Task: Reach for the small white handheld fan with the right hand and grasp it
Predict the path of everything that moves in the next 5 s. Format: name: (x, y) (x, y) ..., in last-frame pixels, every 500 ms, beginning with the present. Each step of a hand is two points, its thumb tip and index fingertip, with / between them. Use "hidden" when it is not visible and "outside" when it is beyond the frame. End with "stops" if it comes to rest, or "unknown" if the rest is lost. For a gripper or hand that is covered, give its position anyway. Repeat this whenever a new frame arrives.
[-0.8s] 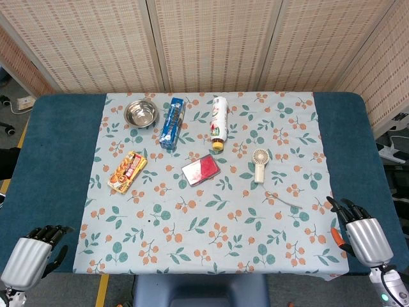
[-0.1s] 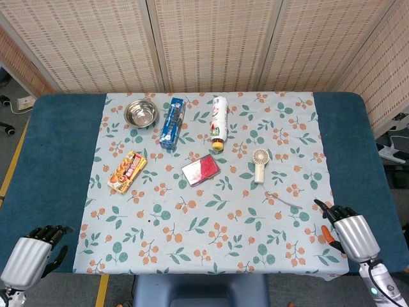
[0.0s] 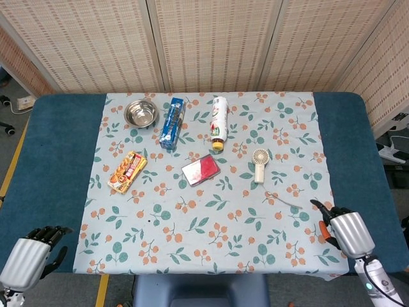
right robot hand: (321, 222)/(311, 200) (301, 205)/(289, 190) (283, 195)/(272, 180) (269, 191)/(259, 173) (265, 186)/(257, 169) (267, 184)/(260, 167) (268, 184)/(261, 167) (268, 183)/(261, 166) (267, 182)/(260, 165) (268, 181)/(261, 164) (269, 181)/(263, 164)

